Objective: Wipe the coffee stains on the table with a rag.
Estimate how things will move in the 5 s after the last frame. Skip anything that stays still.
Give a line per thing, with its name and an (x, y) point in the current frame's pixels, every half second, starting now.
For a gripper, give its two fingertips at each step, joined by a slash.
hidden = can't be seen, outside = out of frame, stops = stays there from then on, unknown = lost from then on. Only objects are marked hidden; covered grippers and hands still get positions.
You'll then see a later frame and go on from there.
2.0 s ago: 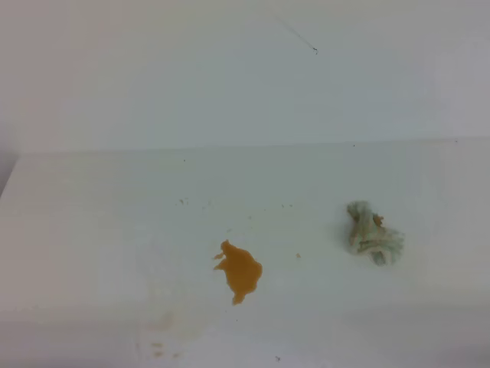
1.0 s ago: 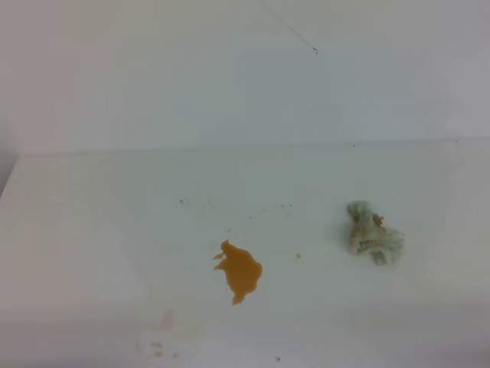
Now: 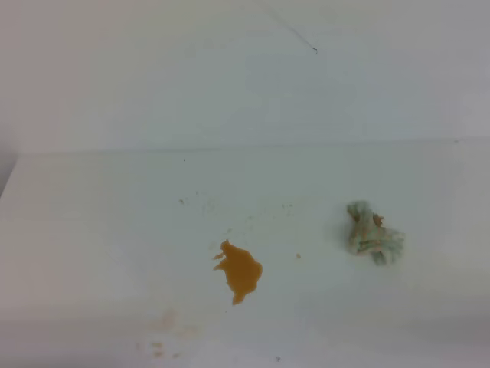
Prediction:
stained green rag: (374, 235) (374, 235) (374, 235) (374, 235) (374, 235) (374, 235) (374, 235) (367, 232) (334, 219) (300, 207) (271, 211)
black robot gripper: outside outside outside outside outside outside (427, 203)/(421, 190) (368, 204)/(362, 186) (331, 198)/(326, 182) (293, 193)/(290, 179) (262, 205)/(259, 192)

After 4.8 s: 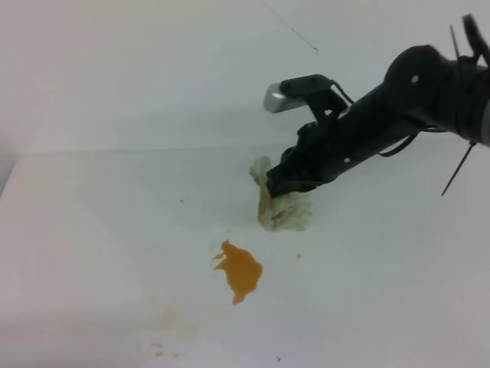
stained green rag: (280, 199) (258, 227) (240, 256) (238, 275) (243, 271) (268, 255) (293, 240) (334, 229) (386, 220) (407, 229) (378, 249)
black robot gripper: (271, 190)/(269, 177) (248, 226)/(244, 215) (229, 262)/(222, 252) (226, 281)/(215, 271) (234, 275)/(218, 266) (264, 256)/(249, 245) (294, 236)/(279, 223) (333, 224)/(323, 211) (380, 216)/(375, 206) (399, 225)/(397, 216) (380, 243)/(373, 232)

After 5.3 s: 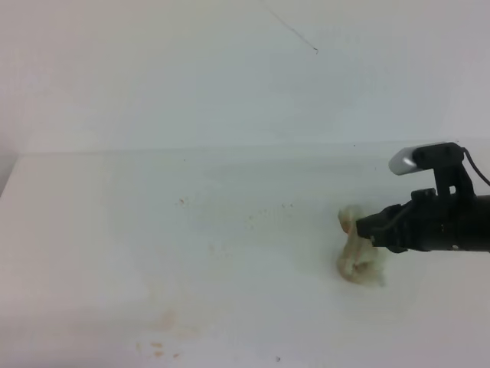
stained green rag: (360, 249) (355, 261) stops
black robot gripper: (371, 238)/(358, 228) (364, 173)/(400, 156) outside outside outside outside outside outside outside outside outside

